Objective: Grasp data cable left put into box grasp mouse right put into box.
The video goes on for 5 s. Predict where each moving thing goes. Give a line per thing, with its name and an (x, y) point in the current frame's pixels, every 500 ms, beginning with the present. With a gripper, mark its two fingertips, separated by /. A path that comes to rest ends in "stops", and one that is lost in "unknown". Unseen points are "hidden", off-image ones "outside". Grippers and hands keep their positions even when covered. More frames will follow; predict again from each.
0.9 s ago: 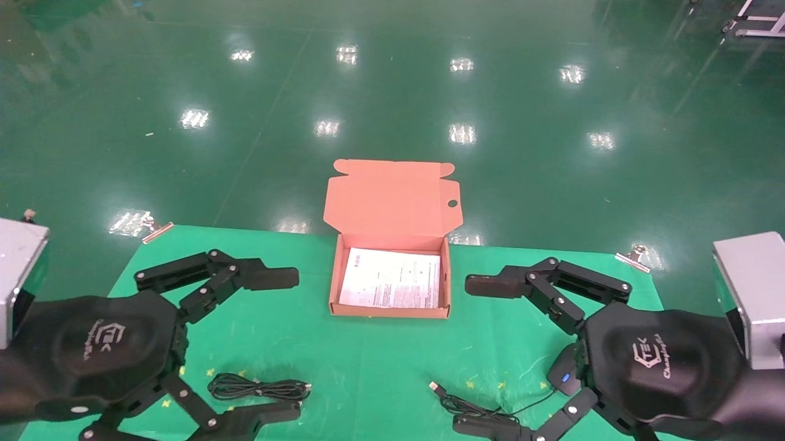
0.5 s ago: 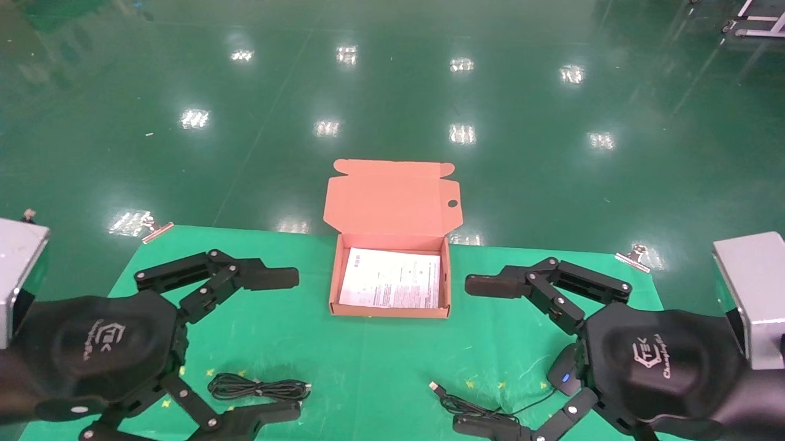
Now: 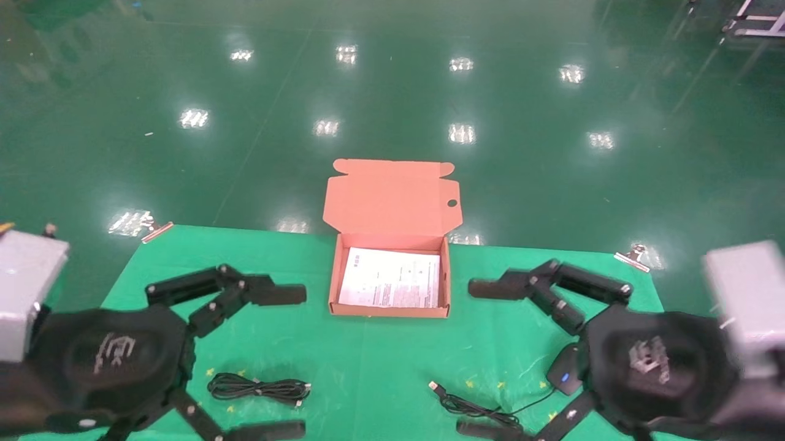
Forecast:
coiled black data cable: (259, 388) (259, 388) (259, 388) (259, 388) (259, 388) (259, 388) (259, 388) (259, 388) (260, 387) (256, 363) (248, 240)
black wired mouse: (568, 369) (568, 369) (568, 369) (568, 369) (568, 369) (568, 369) (568, 369) (568, 369) (568, 369) (562, 358) (505, 279)
robot's left gripper: (300, 423)/(303, 317) outside/(311, 372) outside/(270, 394) (246, 440)/(257, 385) (251, 422)/(254, 373) (250, 418)/(249, 371) (250, 414)/(248, 369) (252, 410)/(251, 376) (254, 401)/(253, 386) (250, 385)/(250, 378) (247, 253)/(246, 247)
robot's right gripper: (474, 423)/(475, 319) outside/(475, 359) outside/(497, 387) (534, 434)/(503, 382) outside/(495, 392) outside/(489, 393) (499, 440)/(487, 392) (496, 435)/(487, 400) (492, 424)/(489, 411) (494, 397)/(493, 394) (483, 222)/(483, 220)

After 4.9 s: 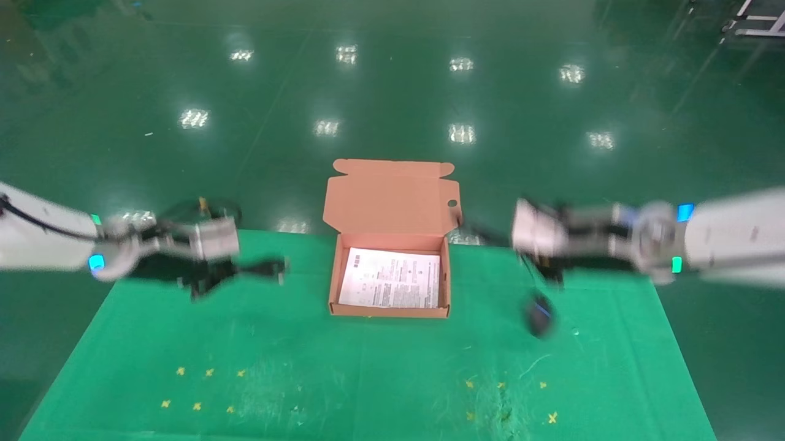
coiled black data cable: (239, 269) (282, 121) (253, 145) (224, 169) (225, 169) (226, 169) (279, 194) (343, 223) (393, 246) (399, 257) (390, 269)
black wired mouse: (538, 315) (372, 136) (367, 183) (363, 230) (360, 278) (365, 289) (369, 292) stops
robot's left gripper: (244, 285)/(243, 279) (265, 152)/(264, 146) (248, 152)/(246, 146) (210, 179)/(209, 173) (208, 180)/(206, 174) (209, 180)/(208, 174) (254, 197)/(253, 191) (337, 229)/(337, 223) (382, 249)/(382, 244) (392, 254)/(391, 247) (380, 227)/(379, 212)
robot's right gripper: (494, 263)/(494, 260) (404, 105)/(404, 102) (378, 106)/(378, 103) (355, 170)/(355, 168) (365, 228)/(365, 226) (384, 253)/(384, 251) (395, 248)/(397, 241) (452, 224)/(458, 201) (483, 223)/(495, 182) (487, 227)/(501, 178) (492, 213)/(507, 164)

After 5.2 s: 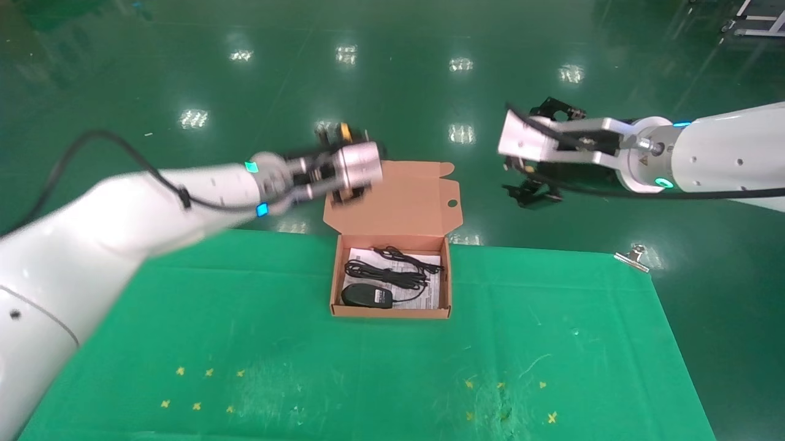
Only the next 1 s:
robot's left gripper: (371, 197)/(368, 175) (364, 197)/(353, 158) (366, 231)/(345, 187)
robot's right gripper: (501, 204)/(513, 152) (502, 241)/(509, 189) (470, 314)/(480, 259)

